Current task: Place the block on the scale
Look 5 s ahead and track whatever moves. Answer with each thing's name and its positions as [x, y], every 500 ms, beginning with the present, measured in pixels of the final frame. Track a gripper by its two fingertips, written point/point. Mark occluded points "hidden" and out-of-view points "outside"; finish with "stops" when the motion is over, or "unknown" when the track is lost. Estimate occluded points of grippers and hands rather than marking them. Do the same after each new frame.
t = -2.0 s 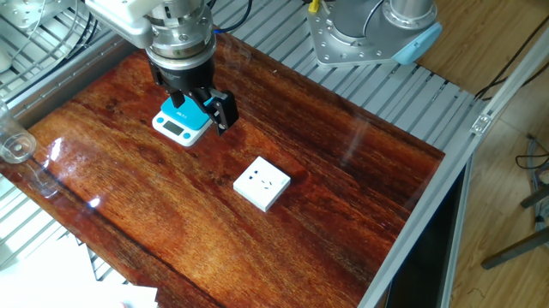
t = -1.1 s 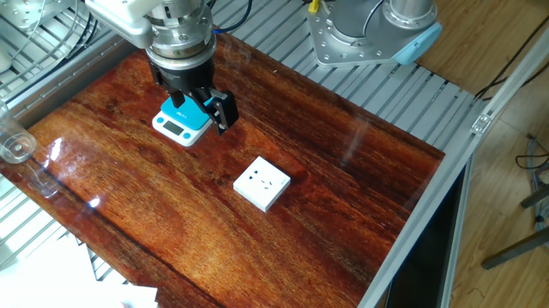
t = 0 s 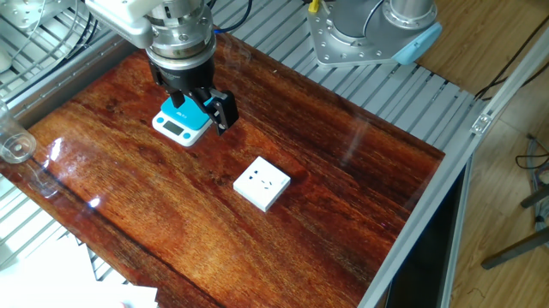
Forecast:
gripper: [221, 128]/[183, 103] [208, 124]/[208, 124] [214, 128]/[214, 127] [219, 130]/[218, 130] [229, 130]/[228, 130] [236, 127]/[236, 126] [239, 125]/[238, 125] [240, 123]/[240, 123] [249, 120]/[249, 120] [257, 122]/[257, 121] [264, 142]/[262, 141]

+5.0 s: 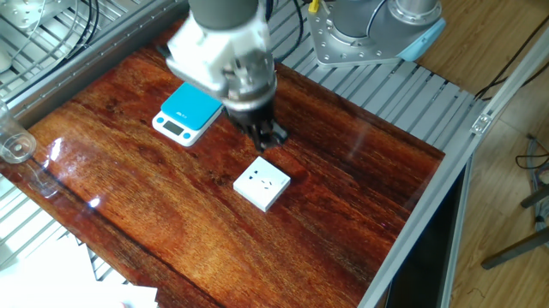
gripper: [264, 146]/[262, 145] [267, 167]/[253, 159] [260, 165]/[252, 161] [256, 150]/[256, 149] [255, 145]/[254, 145] [271, 152]/[251, 137] [279, 154]/[242, 134] [278, 156]/[241, 138] [283, 170]/[246, 150] [281, 179]/[246, 158] [280, 183]/[247, 162]

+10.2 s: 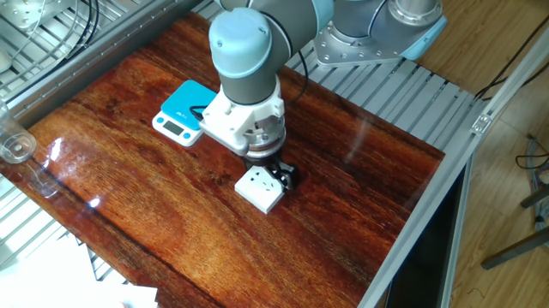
white socket block: [262, 186] [261, 186] [260, 187] [249, 169] [239, 152] [229, 145] [203, 127] [185, 108] [181, 101] stops
gripper: [286, 189]/[253, 168] [284, 192]/[252, 171] [265, 183]/[265, 183] [253, 170]/[252, 169] [242, 148]/[242, 148] [235, 143]/[235, 143] [205, 119]/[205, 119] [189, 106]/[189, 105] stops

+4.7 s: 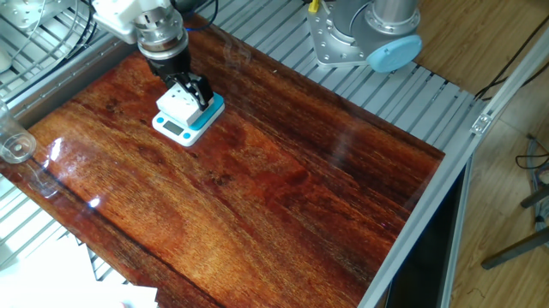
gripper: [191, 104]/[191, 104] [192, 104]/[191, 104] [192, 104]/[191, 103] [198, 106]/[187, 100] [200, 108]/[185, 100] [203, 109]/[184, 100] [204, 109]/[183, 100] [205, 108]/[181, 98] [206, 106]/[178, 96] stops

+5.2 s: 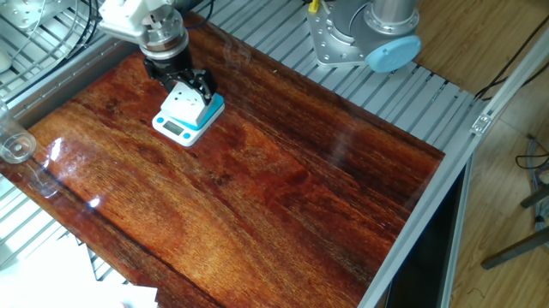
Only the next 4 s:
gripper: [207, 103]/[174, 93] [209, 100]/[176, 91] [209, 94]/[180, 85] [214, 97]/[207, 94] [202, 109]/[200, 108] [209, 106]/[205, 103] [235, 106]/[233, 105] [241, 104]/[241, 104] [242, 102]/[242, 101]

